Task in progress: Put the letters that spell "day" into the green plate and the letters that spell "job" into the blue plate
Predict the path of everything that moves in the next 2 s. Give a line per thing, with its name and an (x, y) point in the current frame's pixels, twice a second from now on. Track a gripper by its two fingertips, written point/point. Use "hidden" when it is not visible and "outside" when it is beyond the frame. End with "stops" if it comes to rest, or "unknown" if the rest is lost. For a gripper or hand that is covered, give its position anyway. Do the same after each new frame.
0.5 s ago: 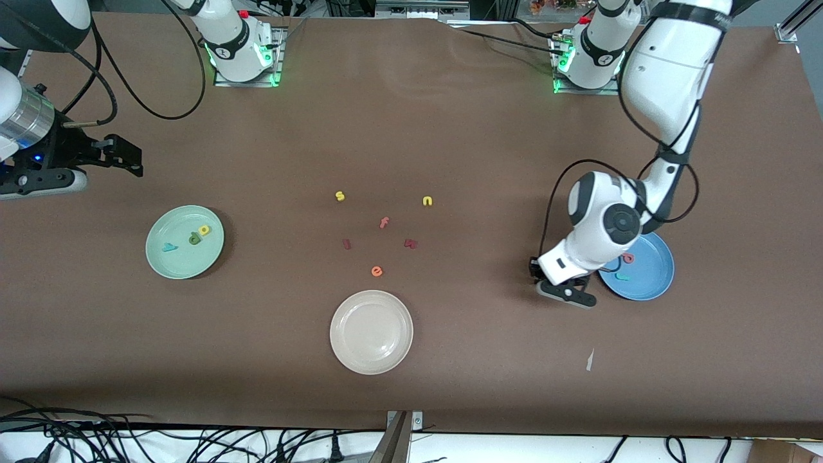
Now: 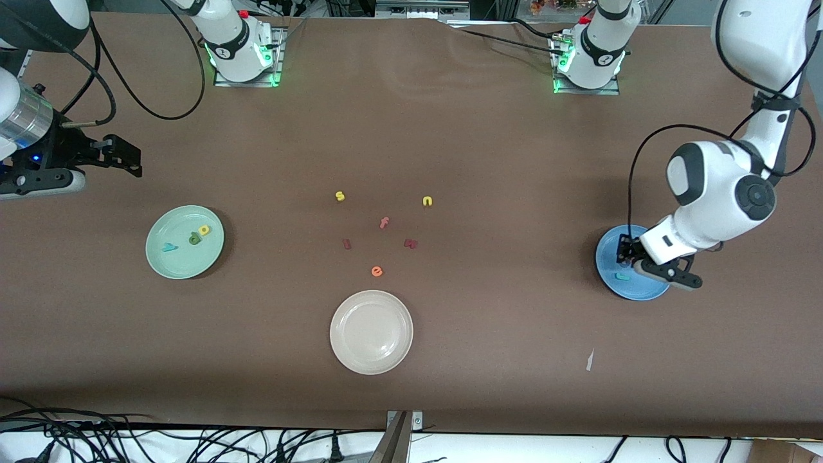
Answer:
robot's left gripper: (618, 259)/(630, 264) (623, 235)/(657, 246) (651, 204)/(692, 214) (719, 160)/(773, 170) (730, 136)/(784, 145)

